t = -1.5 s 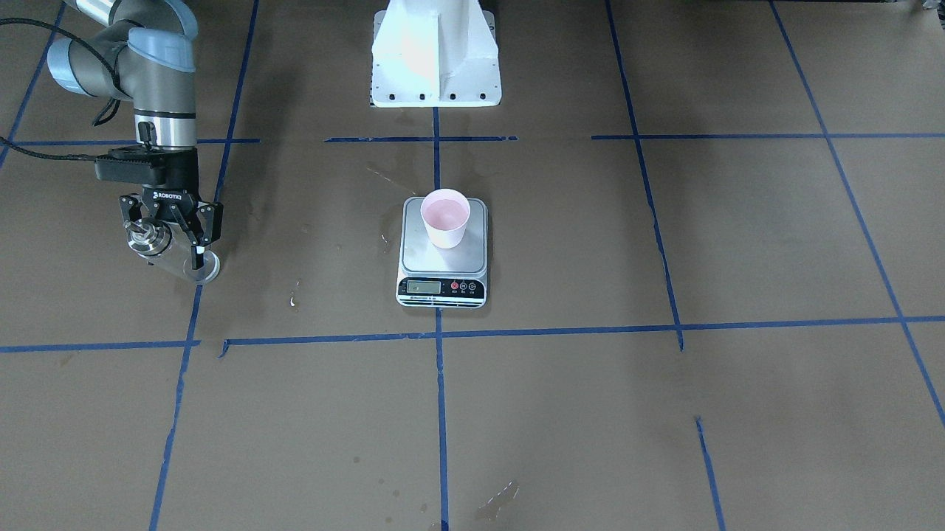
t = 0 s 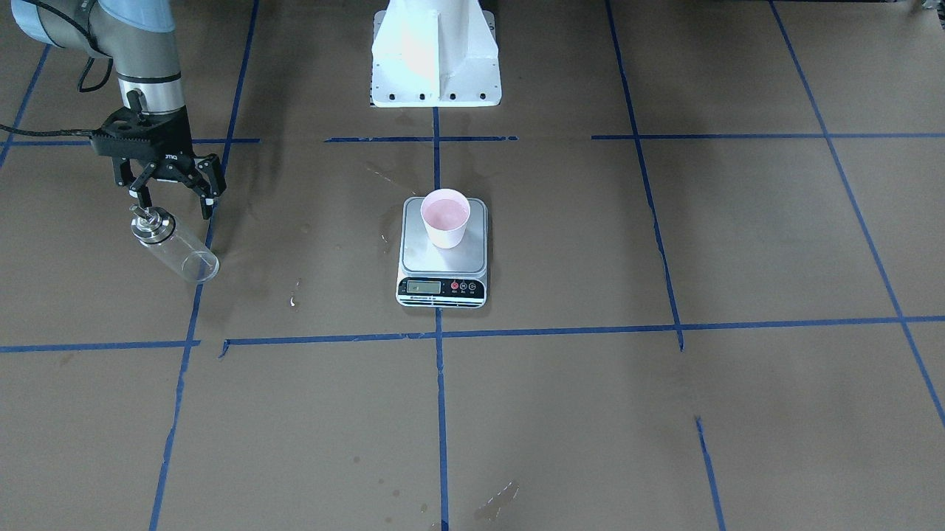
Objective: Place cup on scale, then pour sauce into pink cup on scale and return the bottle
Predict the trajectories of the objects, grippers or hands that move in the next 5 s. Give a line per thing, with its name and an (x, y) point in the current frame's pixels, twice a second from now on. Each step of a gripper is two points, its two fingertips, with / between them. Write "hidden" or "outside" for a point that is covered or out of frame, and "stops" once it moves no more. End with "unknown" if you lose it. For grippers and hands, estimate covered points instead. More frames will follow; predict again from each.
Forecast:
robot's right gripper: (205, 218)/(149, 212) (212, 177)/(157, 172) (213, 119)/(156, 109) (173, 106)/(105, 98) (52, 110)/outside outside outside outside outside outside outside

